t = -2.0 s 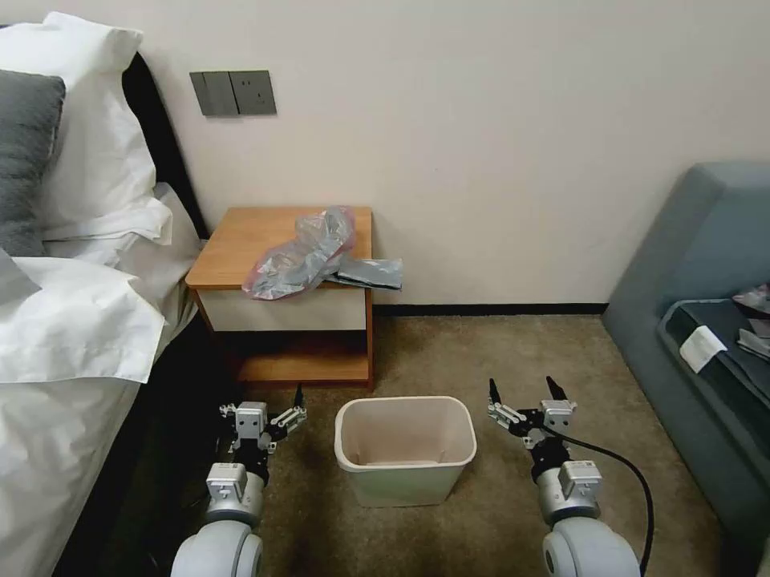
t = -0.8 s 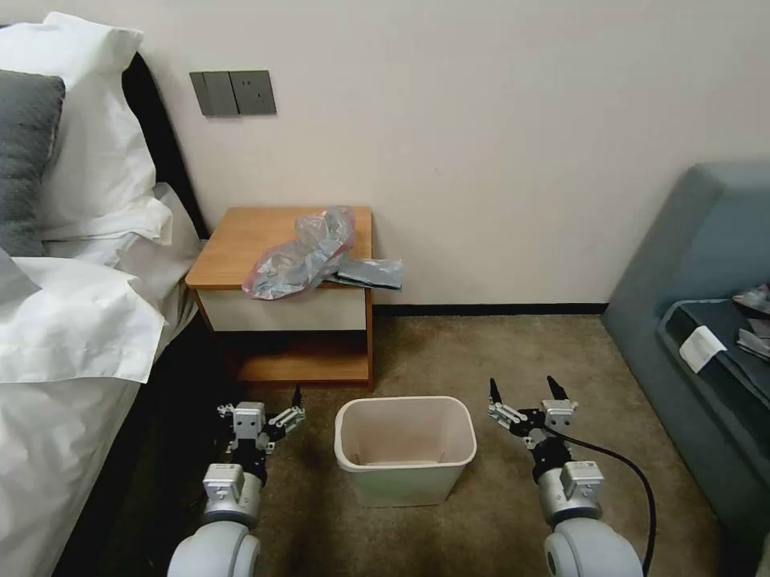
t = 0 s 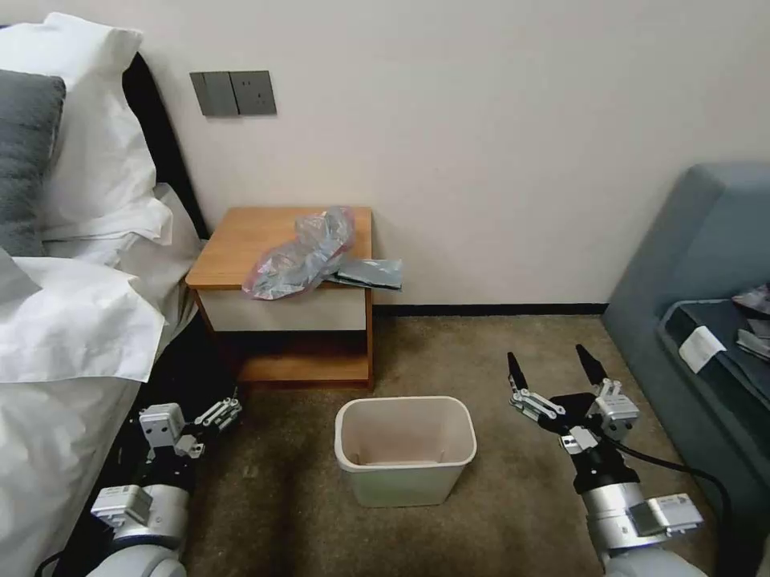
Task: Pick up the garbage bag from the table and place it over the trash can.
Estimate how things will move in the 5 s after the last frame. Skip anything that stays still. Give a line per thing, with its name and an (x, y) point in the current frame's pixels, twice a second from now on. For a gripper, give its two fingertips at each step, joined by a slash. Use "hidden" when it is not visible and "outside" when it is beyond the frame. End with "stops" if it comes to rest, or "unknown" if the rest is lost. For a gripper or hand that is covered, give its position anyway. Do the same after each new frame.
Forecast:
gray plastic garbage bag: (315, 256) (315, 256) (315, 256) (315, 256) (315, 256) (315, 256) (314, 256) (311, 256) (315, 259) (326, 314) (352, 383)
robot's left gripper: (172, 375)/(234, 368) (171, 363)/(234, 358) (159, 375)/(223, 367) (156, 382)/(222, 374) (154, 391)/(221, 382) (154, 395)/(221, 385) (153, 395)/(220, 385) (152, 394)/(219, 384) (150, 394)/(218, 382) (150, 393)/(216, 381) (146, 391)/(212, 377)
robot's right gripper: (576, 348)/(510, 355) (510, 334)/(464, 333) (426, 311)/(398, 297) (400, 311)/(378, 291) (384, 291)/(364, 269) (388, 276)/(369, 254) (378, 267)/(368, 254) (376, 260)/(375, 259) (380, 261)/(380, 261) (382, 288)/(382, 288) (417, 396)/(417, 396)

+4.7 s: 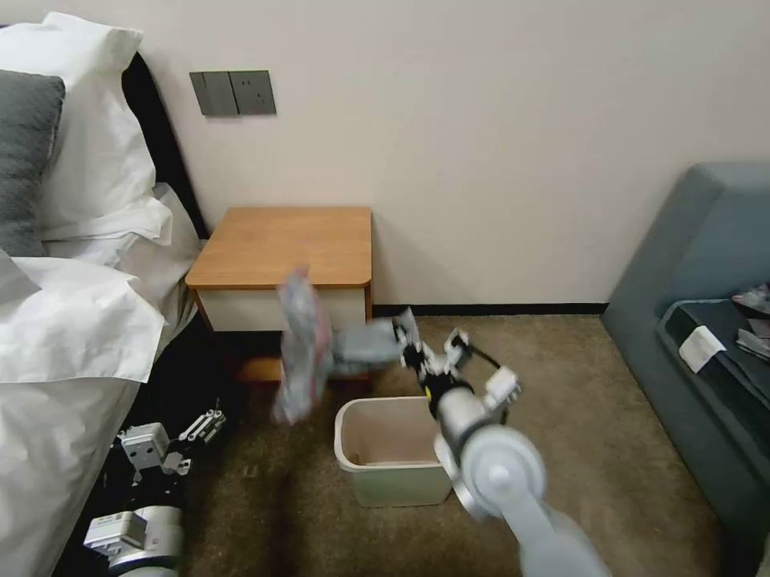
gray plastic garbage bag: (332, 346) (365, 408) (359, 414) (356, 418) (360, 415) (363, 415) (368, 415) (371, 416) (370, 417) (366, 421) (353, 427)
beige trash can: (404, 450) (404, 450) (404, 450) (404, 450) (404, 450) (404, 450) (404, 450) (404, 450) (403, 450) (398, 451) (383, 453)
robot's left gripper: (148, 393)/(214, 379) (151, 390)/(216, 376) (161, 384)/(223, 370) (191, 380)/(248, 368) (287, 363)/(338, 370) (302, 415)/(346, 407) (317, 410)/(358, 403) (320, 412)/(360, 409) (323, 417)/(362, 418) (330, 424)/(351, 425) (324, 416)/(326, 416)
robot's right gripper: (389, 312)/(389, 312) (427, 397)/(427, 397) (431, 412)/(422, 410) (474, 405)/(437, 399) (504, 383)/(452, 374) (473, 384)/(423, 376) (480, 388)/(429, 378) (490, 390)/(438, 378) (494, 391)/(442, 378) (496, 388)/(443, 375) (479, 377)/(428, 366)

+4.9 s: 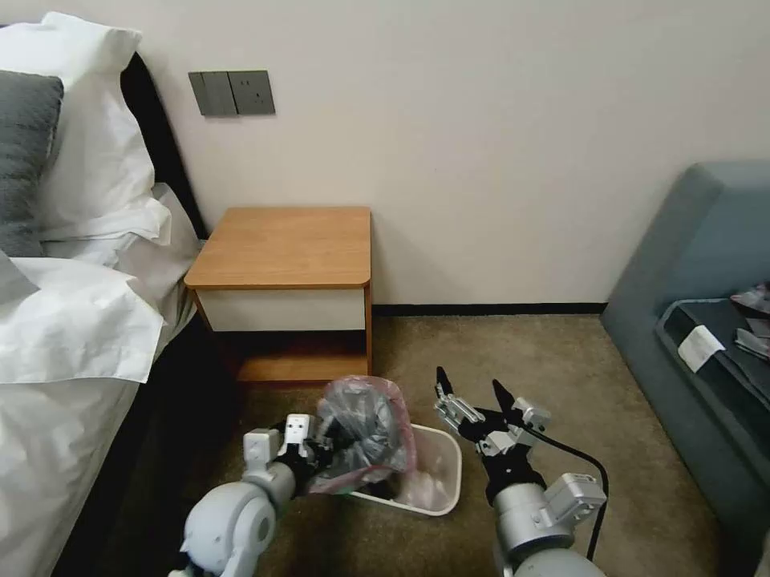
gray plastic garbage bag: (361, 436) (320, 389) (322, 379) (325, 382) (328, 385) (327, 387) (325, 392) (335, 394) (353, 386) (362, 385) (368, 382)
beige trash can: (390, 464) (354, 411) (359, 399) (360, 404) (362, 409) (361, 410) (355, 408) (352, 407) (358, 401) (361, 396) (363, 393)
robot's left gripper: (335, 426)/(338, 426) (289, 371)/(291, 371) (292, 357)/(294, 357) (297, 362)/(299, 362) (299, 364)/(301, 364) (298, 364)/(300, 365) (291, 364)/(293, 364) (288, 365)/(290, 365) (294, 357)/(296, 358) (297, 352)/(299, 353) (296, 346)/(298, 346)
robot's right gripper: (494, 383)/(441, 370) (400, 391)/(349, 404) (404, 397)/(357, 402) (392, 394)/(346, 403) (377, 393)/(336, 404) (361, 392)/(345, 396) (356, 393)/(356, 393) (388, 382)/(388, 382) (427, 372)/(427, 372) (458, 373)/(446, 377) (479, 366)/(446, 388)

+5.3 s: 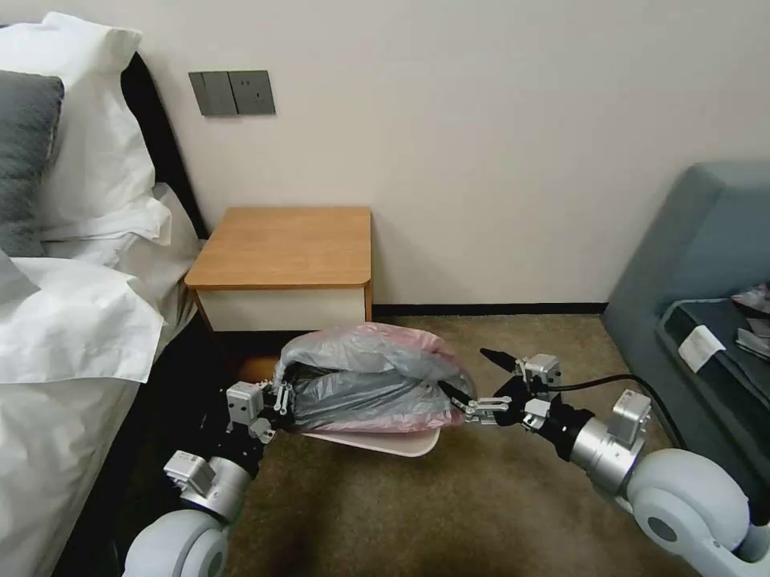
gray plastic garbage bag: (371, 380) (375, 380) (363, 378) (355, 377) (355, 375) (355, 374) (356, 374) (357, 375) (357, 376) (355, 378) (348, 383)
beige trash can: (365, 393) (371, 406) (363, 399) (359, 394) (359, 392) (360, 391) (360, 391) (361, 392) (359, 391) (355, 388) (348, 388)
robot's left gripper: (298, 352)/(300, 353) (304, 358)/(305, 359) (294, 346)/(295, 346) (285, 358)/(286, 358) (289, 355)/(290, 355) (290, 356)/(292, 356) (292, 356)/(294, 356) (293, 359)/(294, 359) (291, 359)/(293, 359) (286, 360)/(288, 360) (276, 362)/(277, 361)
robot's right gripper: (481, 352)/(441, 383) (489, 344)/(448, 368) (488, 341)/(444, 363) (480, 336)/(435, 342) (411, 399)/(370, 388) (405, 402)/(363, 392) (409, 393)/(370, 381) (399, 381)/(376, 374) (388, 378)/(384, 377) (381, 379)/(381, 378) (372, 405)/(372, 405)

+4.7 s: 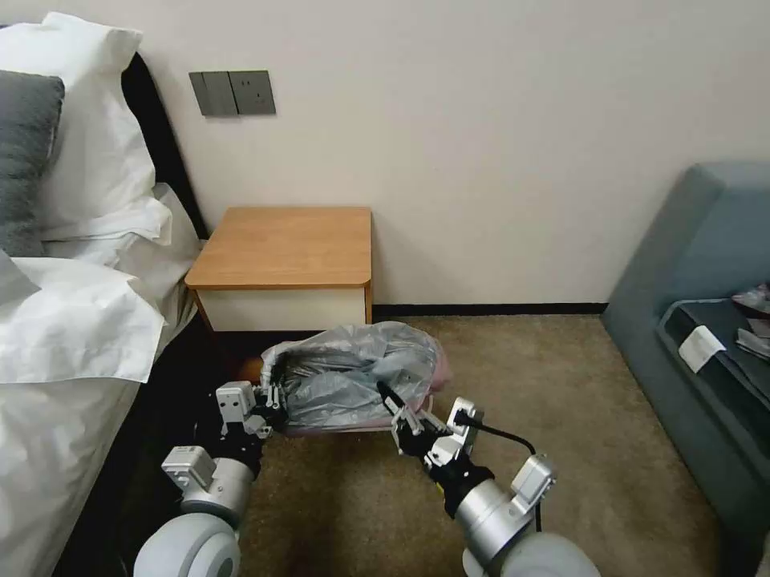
robot's right gripper: (380, 386)/(380, 386) (370, 415)/(370, 415) (387, 414)/(386, 414) (381, 424)/(380, 424) (398, 423)/(398, 423) (410, 431)/(389, 440) (449, 407)/(394, 431) (441, 355)/(404, 351) (444, 360)/(414, 351) (434, 351)/(419, 344) (427, 343)/(425, 342)

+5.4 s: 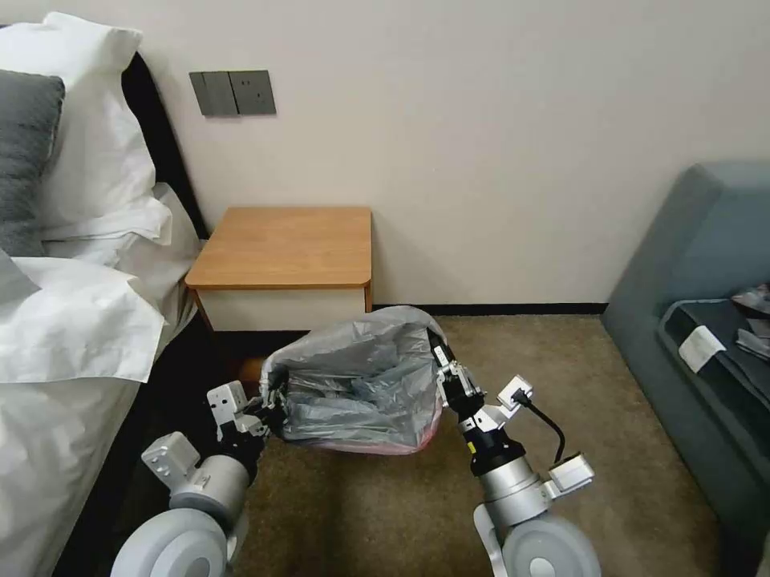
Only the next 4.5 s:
gray plastic garbage bag: (355, 382) (362, 380) (369, 377) (375, 375) (374, 374) (365, 376) (355, 387) (352, 395) (351, 398) (353, 401)
beige trash can: (355, 385) (362, 382) (369, 380) (375, 377) (374, 376) (364, 378) (355, 388) (352, 397) (351, 399) (353, 403)
robot's left gripper: (285, 370)/(286, 369) (291, 368)/(292, 368) (304, 366)/(305, 366) (308, 366)/(309, 365) (301, 362)/(302, 362) (294, 366)/(295, 365) stops
robot's right gripper: (428, 333)/(428, 333) (440, 328)/(440, 328) (454, 332)/(454, 332) (471, 337)/(471, 337) (499, 343)/(474, 346) (522, 339)/(470, 352) (453, 316)/(395, 365) (398, 361)/(381, 386) (363, 399)/(362, 399) (351, 395)/(351, 396)

